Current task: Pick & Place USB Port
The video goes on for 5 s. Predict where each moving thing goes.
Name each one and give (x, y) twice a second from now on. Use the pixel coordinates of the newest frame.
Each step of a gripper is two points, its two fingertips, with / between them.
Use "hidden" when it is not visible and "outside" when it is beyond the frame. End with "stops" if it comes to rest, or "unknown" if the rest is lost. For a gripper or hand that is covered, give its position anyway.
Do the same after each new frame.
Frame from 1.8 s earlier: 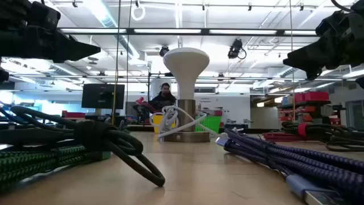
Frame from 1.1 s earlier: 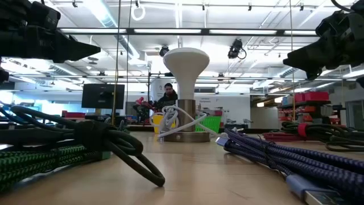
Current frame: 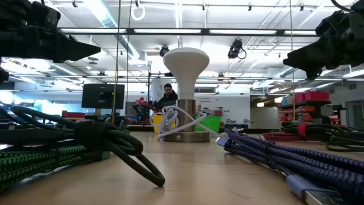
grey-green cable bundle: (267, 132) (267, 132) (267, 132) (267, 132) (267, 132) (267, 132) (267, 132) (267, 132) (249, 112) (221, 84) (215, 94)
robot's right gripper: (287, 58)/(283, 64) (287, 58)/(283, 64) (286, 20)/(283, 28) (281, 43)/(287, 46) (261, 86)/(266, 85) (265, 110)/(271, 112) (275, 123)/(287, 125) (273, 139)/(283, 139) (251, 114)/(251, 114) (217, 79)/(218, 79) (210, 104)/(211, 104)

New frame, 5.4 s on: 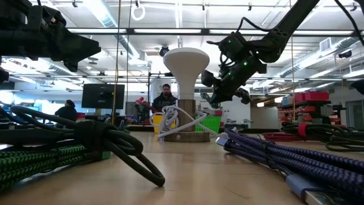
grey-green cable bundle: (210, 101) (207, 97) (205, 94) hidden hidden hidden hidden hidden hidden hidden hidden
black cable with red strap: (315, 132) (315, 132) (315, 132) (315, 132) (315, 132) (315, 132) (315, 132) (313, 130) (311, 128) (310, 126) (271, 95)
robot's right gripper: (210, 102)/(211, 102) (207, 100)/(208, 100) (205, 98)/(206, 99) (199, 93)/(205, 97) (199, 96)/(202, 99) (263, 117)/(265, 119) (314, 119)/(315, 121) (309, 121)/(310, 122) (299, 133)/(304, 132) (305, 134)/(306, 133) (253, 95)/(253, 95)

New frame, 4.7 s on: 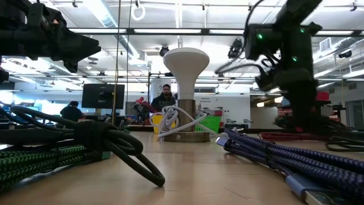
black cable with red strap: (309, 125) (245, 74) (182, 23) (180, 18) (180, 18) (180, 19) (176, 29) (164, 62) (165, 93) hidden hidden
robot's left gripper: (101, 49)/(99, 44) (100, 34)/(98, 28) (110, 27)/(107, 20) (152, 27)/(151, 14) (181, 22)/(183, 7) (184, 23)/(185, 21) (180, 37)/(181, 35) (160, 70)/(162, 69) (167, 102)/(168, 100) (169, 106)/(172, 104) (163, 109)/(174, 102)
robot's right gripper: (298, 125)/(299, 125) (221, 74)/(222, 75) (178, 17)/(179, 19) (177, 12)/(177, 14) (176, 11)/(176, 13) (176, 9)/(176, 11) (179, 21)/(181, 26) (197, 45)/(200, 49) (193, 33)/(195, 37) stops

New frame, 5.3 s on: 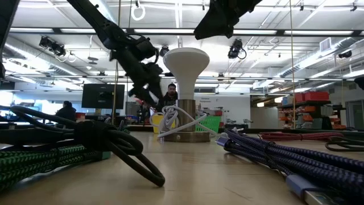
dark teal cable bundle: (109, 130) (109, 130) (109, 130) (109, 130) (109, 130) (124, 82) (152, 24) (168, 11) (183, 13) (185, 18) (192, 44)
robot's left gripper: (154, 105)/(162, 100) (125, 110)/(117, 113) (126, 116)/(115, 117) (122, 132)/(111, 134) (110, 131)/(109, 131) (140, 74)/(140, 74) (154, 4)/(154, 3) outside outside (179, 1)/outside (162, 28)/(161, 25)
robot's right gripper: (195, 35)/(196, 39) (194, 35)/(196, 38) (195, 35)/(196, 39) (195, 35)/(196, 39) (195, 36)/(197, 40) (194, 34)/(196, 38) (177, 12)/(179, 17) (172, 0)/(177, 10) (175, 9)/(175, 11) (177, 16)/(177, 17) (189, 46)/(190, 47)

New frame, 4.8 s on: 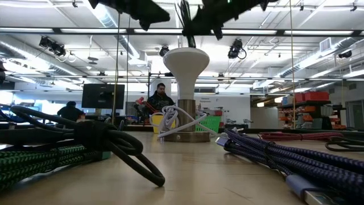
dark teal cable bundle: (188, 26) (197, 69) (202, 94) (205, 97) (205, 99) hidden hidden hidden hidden hidden hidden
robot's left gripper: (169, 18)/(168, 16) (157, 28)/(155, 24) (150, 34)/(147, 30) (150, 35)/(148, 32) (150, 35)/(148, 32) (150, 35)/(148, 32) (147, 39)/(145, 36) (136, 47)/(134, 44) stops
robot's right gripper: (183, 34)/(183, 35) (192, 72)/(192, 73) (195, 93)/(195, 93) (200, 98)/(201, 99) (200, 101)/(201, 101) (200, 101)/(204, 103) (191, 95)/(194, 99) (223, 96)/(224, 99) (268, 104)/(267, 105) (302, 136)/(299, 133) (300, 144)/(299, 144)

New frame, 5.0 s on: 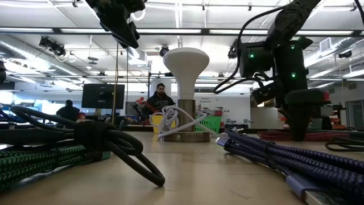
red braided cable bundle: (300, 136) (250, 87) (209, 67) (202, 81) (205, 92) (204, 99) (205, 102) hidden hidden hidden hidden
robot's left gripper: (136, 47)/(134, 43) (137, 46)/(135, 43) (139, 45)/(137, 42) (139, 45)/(137, 42) (140, 45)/(138, 41) (142, 43)/(140, 40) (142, 43)/(140, 40) (142, 43)/(140, 39) (142, 43)/(140, 40) (140, 48)/(138, 45) (115, 60)/(112, 57)
robot's right gripper: (300, 144)/(299, 144) (242, 85)/(242, 85) (198, 54)/(198, 54) (198, 82)/(199, 82) (202, 88)/(202, 88) (201, 97)/(201, 98) (202, 102)/(203, 102) (201, 101)/(204, 103) (200, 100)/(204, 103) (193, 79)/(194, 85) (212, 39)/(211, 47)

